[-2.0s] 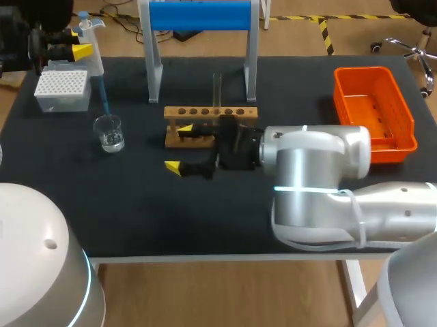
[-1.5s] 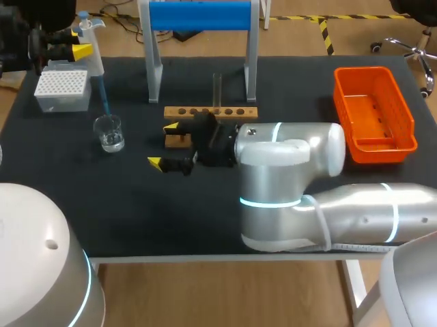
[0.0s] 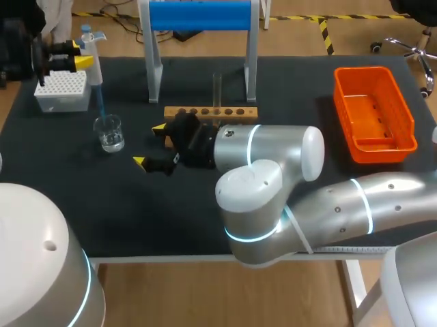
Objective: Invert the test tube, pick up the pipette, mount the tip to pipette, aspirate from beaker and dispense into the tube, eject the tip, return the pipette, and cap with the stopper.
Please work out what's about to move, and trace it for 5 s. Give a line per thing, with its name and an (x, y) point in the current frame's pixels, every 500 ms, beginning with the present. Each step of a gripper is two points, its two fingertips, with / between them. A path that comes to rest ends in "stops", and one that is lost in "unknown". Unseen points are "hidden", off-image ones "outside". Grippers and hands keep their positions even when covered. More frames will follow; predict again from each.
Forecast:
white pipette with blue tip: (93, 67) (96, 75) (98, 82) (97, 85) stops
robot's left gripper: (91, 49)/(92, 57) (94, 58)/(95, 66) (96, 64)/(97, 72) (94, 68)/(95, 75) stops
robot's right gripper: (134, 159)/(150, 133) (134, 159)/(150, 133) (134, 159)/(150, 133) (134, 159)/(150, 133) (134, 159)/(150, 133) (134, 159)/(150, 133) (133, 159)/(150, 133) (139, 151)/(155, 123) (140, 133)/(156, 103) (134, 111)/(149, 80) (130, 91)/(140, 58)

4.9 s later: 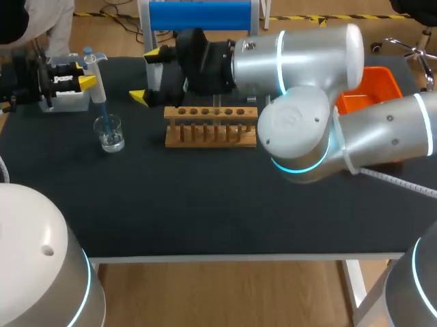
robot's right gripper: (130, 94)/(142, 61) (126, 77)/(132, 45) (122, 73)/(120, 42) (115, 64)/(110, 39) (102, 50)/(101, 44) (94, 46)/(94, 45) (85, 48)/(85, 48) (82, 47)/(82, 47) (82, 48)/(82, 48) (84, 51)/(84, 51) (86, 55)/(86, 55)

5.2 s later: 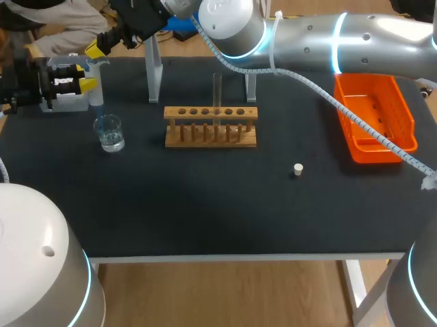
robot's right gripper: (86, 56)/(86, 56) (83, 50)/(83, 50) (90, 37)/(90, 30) (139, 44)/(140, 20) (197, 54)/(197, 30) (232, 62)/(228, 40) (233, 62)/(229, 39) (230, 70)/(224, 46) (228, 90)/(219, 66) (223, 99)/(214, 77) (217, 103)/(208, 82)

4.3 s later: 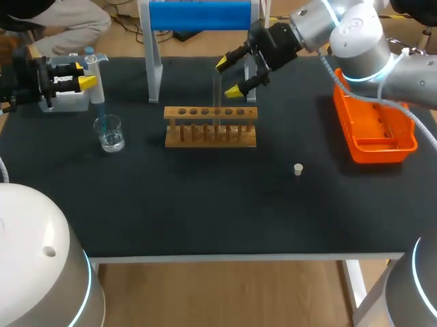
robot's right gripper: (224, 95)/(216, 73) (220, 103)/(211, 82) (215, 104)/(207, 83) (212, 107)/(205, 86) (214, 109)/(206, 88) stops

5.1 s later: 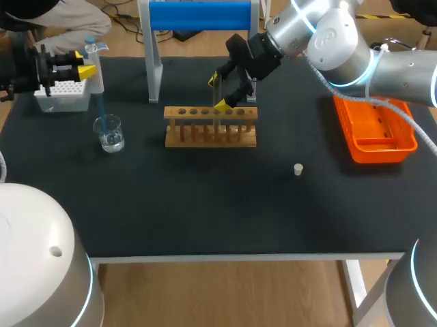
white pipette with blue tip: (96, 76) (96, 59) (117, 24) (155, 15) (191, 7) (211, 3) (216, 3) stops
robot's left gripper: (94, 59)/(95, 66) (94, 41)/(96, 48) (118, 2)/(119, 10) outside outside outside outside stops
robot's right gripper: (214, 110)/(209, 89) (214, 110)/(209, 89) (214, 110)/(209, 89) (214, 110)/(209, 89) (214, 110)/(209, 89) (214, 110)/(209, 89) (214, 110)/(209, 89) (214, 110)/(209, 89) (214, 110)/(209, 89) (220, 111)/(214, 89) (222, 107)/(217, 85)

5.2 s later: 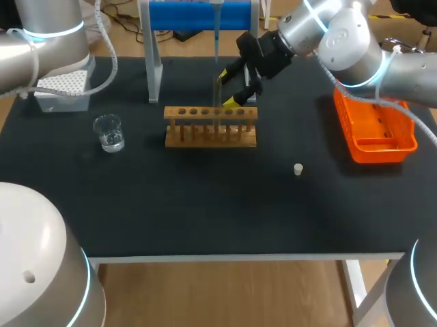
white pipette with blue tip: (216, 3) (216, 3) (217, 6) (217, 9) (218, 12) (216, 14) (213, 15) (214, 14) (217, 13) (222, 15) (222, 18)

